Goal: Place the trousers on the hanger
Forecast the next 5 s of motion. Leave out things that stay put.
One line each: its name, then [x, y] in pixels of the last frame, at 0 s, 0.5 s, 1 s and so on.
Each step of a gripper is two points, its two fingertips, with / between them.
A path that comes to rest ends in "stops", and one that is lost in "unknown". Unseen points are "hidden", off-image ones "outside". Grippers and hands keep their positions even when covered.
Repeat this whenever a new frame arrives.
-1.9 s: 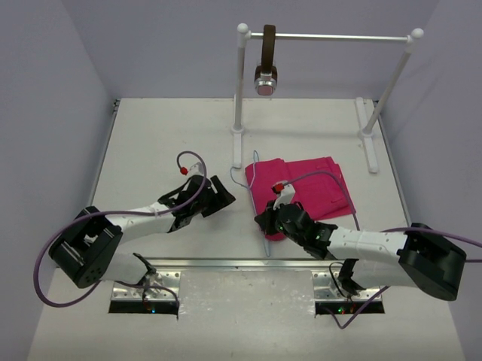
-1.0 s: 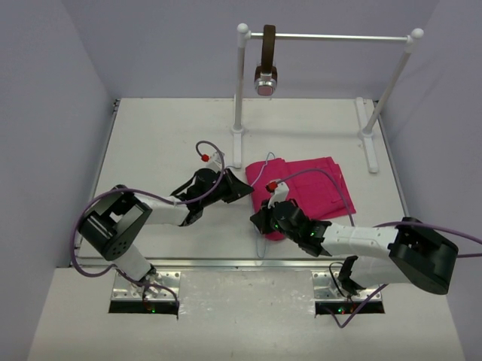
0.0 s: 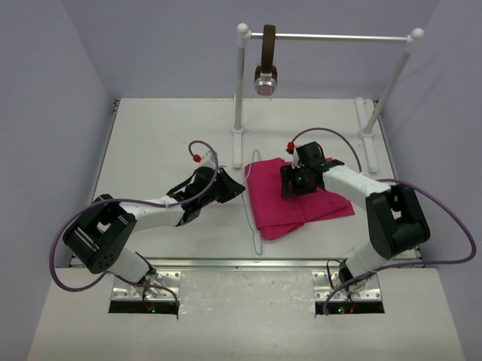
pink trousers: [297, 194] [296, 194] [301, 188] [294, 178] [287, 191] [282, 196] [282, 196] [282, 196] [281, 197] [284, 195] [288, 190]
light blue wire hanger: [250, 199] [250, 199] [252, 193] [250, 187] [244, 194] [240, 196] [240, 196] [239, 196] [238, 199] [246, 195] [256, 187]
robot's left gripper: [244, 188]/[244, 188] [242, 189]/[242, 189] [240, 184]/[240, 184] [237, 179]/[237, 179] [236, 182]/[236, 182] [236, 184]/[236, 184] [234, 184]/[234, 184] [234, 185]/[234, 185] [233, 186]/[233, 186] [245, 178]/[245, 178] [253, 166]/[253, 166]
robot's right gripper: [282, 195]/[297, 193] [286, 192]/[286, 192] [297, 177]/[297, 177] [307, 161]/[307, 161] [322, 180]/[322, 180] [321, 173]/[336, 174] [307, 197]/[307, 197] [302, 157]/[306, 157] [314, 178]/[323, 181] [264, 186]/[289, 181] [254, 210]/[276, 201]

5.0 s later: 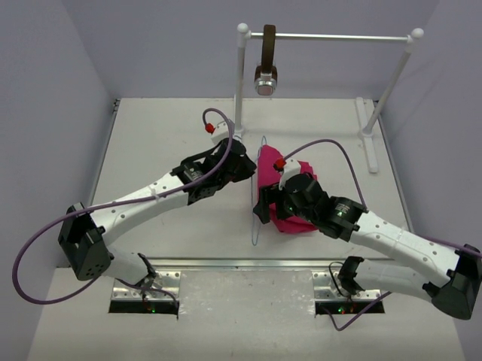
pink trousers: [288, 190] [290, 187] [291, 180] [289, 176] [283, 178] [282, 167] [269, 150] [315, 114] [311, 122] [338, 124] [320, 116]
light blue wire hanger: [256, 187] [266, 180] [279, 167] [285, 161] [287, 160] [286, 148] [299, 128] [329, 101] [333, 96] [348, 89] [343, 83]
robot's left gripper: [254, 165]/[254, 165] [263, 156]/[263, 156] [274, 141]/[274, 141] [282, 133]/[284, 133] [286, 122]/[305, 118] [221, 136]/[248, 125] [195, 171]/[222, 163] [184, 183]/[211, 176] [181, 187]/[209, 182] [182, 191]/[209, 188] [184, 191]/[211, 188]
robot's right gripper: [254, 209]/[276, 201] [253, 201]/[277, 192] [272, 181]/[278, 179] [288, 170]/[288, 170] [296, 175]/[296, 175] [296, 169]/[296, 169] [312, 146]/[312, 146] [331, 129]/[331, 129] [336, 110]/[336, 110] [352, 92]/[352, 92] [343, 85]/[343, 85]

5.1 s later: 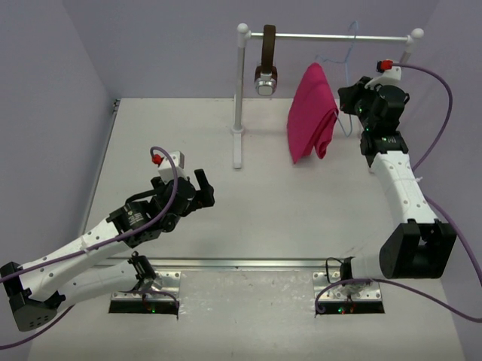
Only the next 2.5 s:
pink trousers: [312, 114] [318, 124] stops
light blue wire hanger: [340, 82] [343, 92] stops
robot's left gripper: [184, 191]/[211, 188] [184, 191]/[211, 189] [185, 191]/[212, 189] [183, 193]/[211, 189] [150, 156]/[176, 141] [112, 176]/[142, 163]
robot's right gripper: [343, 87]/[343, 87] [341, 99]/[341, 99] [335, 92]/[357, 96] [342, 92]/[369, 98] [355, 140]/[387, 145] [346, 203]/[378, 200]

